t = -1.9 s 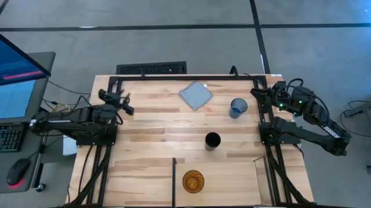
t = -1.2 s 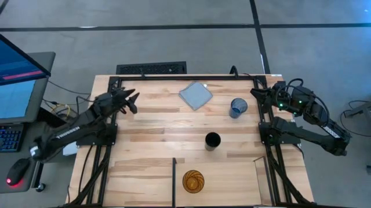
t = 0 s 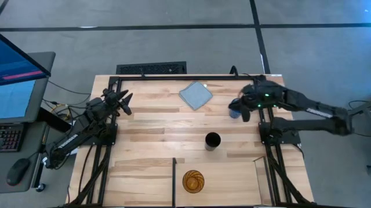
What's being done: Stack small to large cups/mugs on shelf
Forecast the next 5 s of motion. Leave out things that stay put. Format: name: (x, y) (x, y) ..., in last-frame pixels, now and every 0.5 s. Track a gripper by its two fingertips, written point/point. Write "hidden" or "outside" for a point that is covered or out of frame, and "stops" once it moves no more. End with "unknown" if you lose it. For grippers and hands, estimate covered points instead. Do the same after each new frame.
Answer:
robot's right gripper: (228, 107)/(228, 105) (216, 110)/(217, 108) (212, 111)/(214, 109) (212, 111)/(214, 108) (212, 116)/(214, 110) (216, 133)/(218, 126) (213, 139)/(215, 133) (211, 138)/(212, 133) (212, 137)/(212, 134) (212, 135)/(212, 135) (216, 132)/(216, 131)

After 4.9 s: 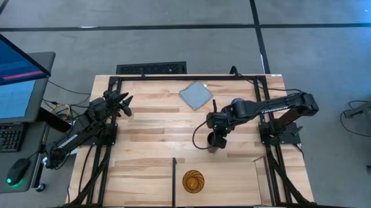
black cup: (214, 143) (221, 148) (221, 160) (220, 172) (220, 176) (220, 178) (219, 179) stops
robot's right gripper: (216, 133)/(216, 133) (227, 139)/(227, 139) (231, 159)/(231, 159) (226, 169)/(226, 169) (226, 171)/(226, 171) (226, 173)/(226, 172) (224, 174)/(226, 172) (223, 175)/(225, 173) (223, 176)/(225, 174) (223, 176)/(227, 172) (226, 170)/(231, 164)

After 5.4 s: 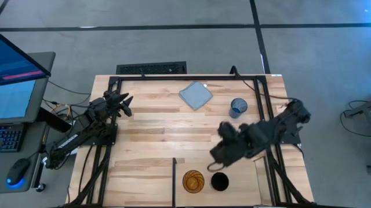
blue translucent cup: (238, 108) (238, 108) (238, 108) (238, 108) (238, 108) (238, 111) (239, 114) (239, 117) (240, 133) (241, 152) (242, 171)
robot's right gripper: (220, 145)/(225, 141) (237, 115)/(243, 112) (241, 106)/(251, 103) (241, 101)/(249, 99) (242, 108)/(249, 106) (241, 108)/(247, 106) (243, 107)/(243, 107) (247, 110)/(248, 110) (250, 135)/(250, 134) (252, 158)/(253, 158) (251, 172)/(251, 172)

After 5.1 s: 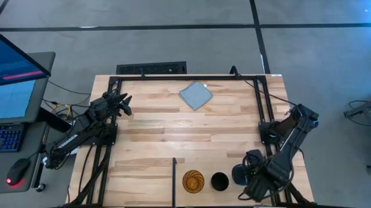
blue translucent cup: (242, 174) (245, 180) stops
robot's right gripper: (250, 173)/(251, 173) (254, 178)/(254, 178) (255, 178)/(255, 178) (254, 180)/(254, 180) (253, 181)/(254, 180) (253, 179)/(255, 179) (252, 181)/(254, 180) (252, 181)/(257, 180) (252, 180)/(259, 178) (247, 177)/(254, 175) (249, 176)/(256, 174)

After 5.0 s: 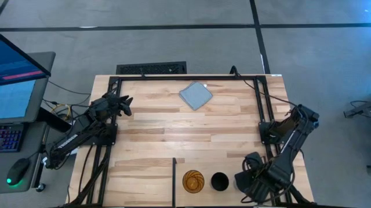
robot's left gripper: (130, 96)/(133, 98) (130, 96)/(133, 98) (129, 95)/(133, 97) (134, 94)/(137, 97) (129, 87)/(133, 90) (125, 83)/(129, 85) (120, 78)/(125, 80) (116, 78)/(121, 79) (119, 82)/(123, 83) stops
robot's right gripper: (249, 176)/(256, 174) (251, 172)/(257, 169) (233, 125)/(237, 121) (240, 85)/(246, 81) (226, 78)/(230, 74) (238, 74)/(241, 70) (239, 81)/(242, 78) (248, 86)/(251, 83) (247, 87)/(249, 84) (243, 88)/(246, 85) (243, 89)/(245, 86)

